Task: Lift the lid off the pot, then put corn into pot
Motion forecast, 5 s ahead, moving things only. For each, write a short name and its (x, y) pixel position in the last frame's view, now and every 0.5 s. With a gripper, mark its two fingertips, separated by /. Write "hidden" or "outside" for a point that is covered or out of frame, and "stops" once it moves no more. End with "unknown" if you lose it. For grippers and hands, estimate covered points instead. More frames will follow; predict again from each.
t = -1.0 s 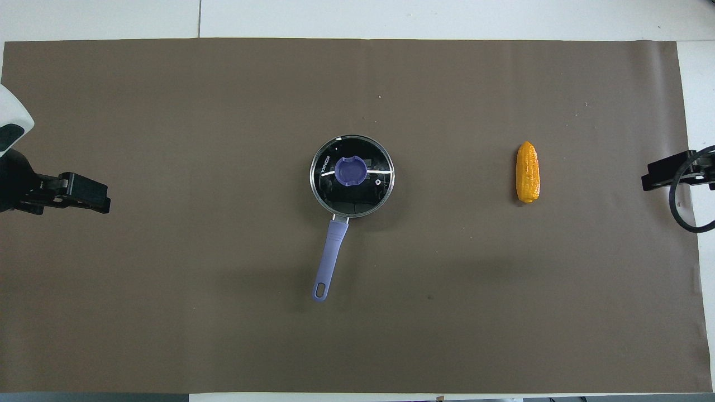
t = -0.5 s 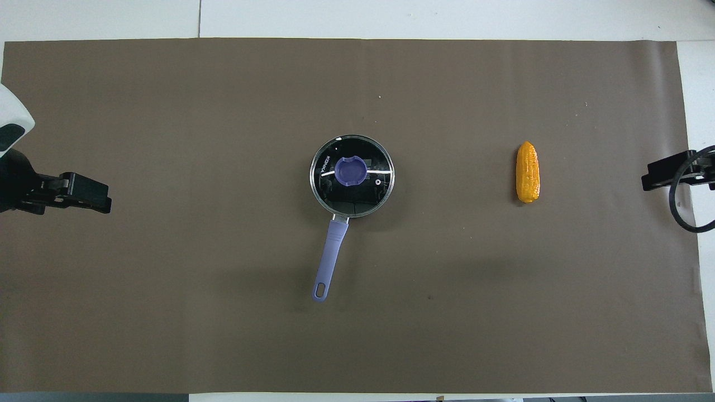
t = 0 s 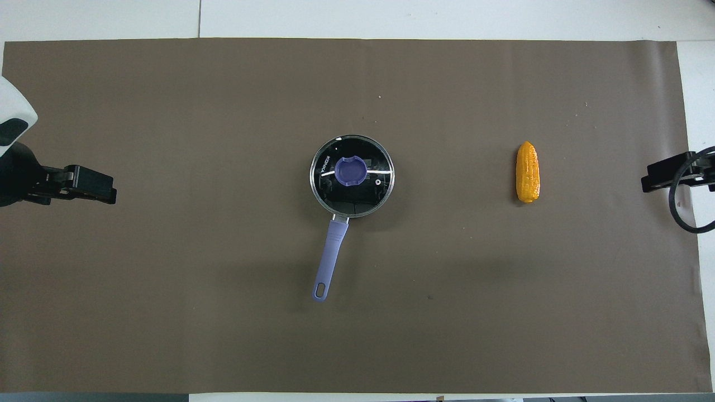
glass lid with purple knob: (352, 176) (352, 176) (352, 176) (352, 176) (352, 176) (352, 176) (352, 176) (352, 176) (352, 176) (341, 171) (233, 156)
yellow corn cob: (527, 172) (527, 172) (527, 172) (527, 172) (527, 172) (524, 173) (523, 174) (520, 164) (516, 158) (507, 154) hidden
robot's left gripper: (109, 195)/(47, 197) (231, 176)/(176, 178) (352, 162)/(304, 163) (373, 171)/(327, 170) (368, 169)/(324, 167) (368, 168)/(324, 166) (369, 167)/(326, 165) (368, 167)/(332, 165) (366, 167)/(335, 166) (360, 162)/(328, 161) (251, 136)/(214, 142)
robot's right gripper: (710, 183)/(647, 184) (708, 184)/(646, 185) (611, 183)/(559, 189) (552, 182)/(511, 185) (538, 176)/(505, 178) (534, 176)/(514, 178) (532, 179)/(516, 180) (536, 163)/(518, 166) (526, 161)/(507, 164) (523, 156)/(503, 158) (483, 152)/(463, 153)

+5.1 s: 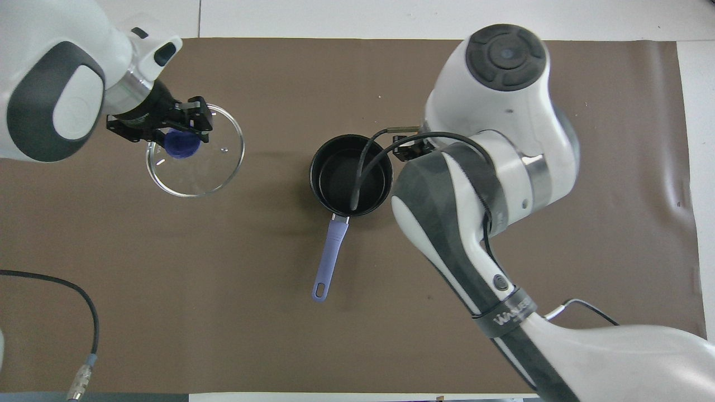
glass lid with purple knob: (195, 151) (140, 171) (138, 188) (142, 191) stops
robot's left gripper: (206, 135)/(170, 141) (127, 160)/(97, 164) (140, 179)/(112, 179) (144, 183)/(116, 182) (144, 185)/(117, 184) (145, 186)/(117, 186) (147, 180)/(107, 179) (138, 157)/(91, 157) (105, 188)/(49, 189) (91, 202)/(32, 201) (94, 194)/(35, 193)
robot's right gripper: (443, 160)/(422, 160) (358, 164)/(340, 163) (363, 172)/(345, 171) (369, 176)/(341, 173) (426, 144)/(380, 139) (590, 124)/(530, 123) (707, 150)/(640, 152) (697, 172)/(631, 176) (695, 178)/(631, 181) (705, 176)/(640, 177) (702, 182)/(639, 183)

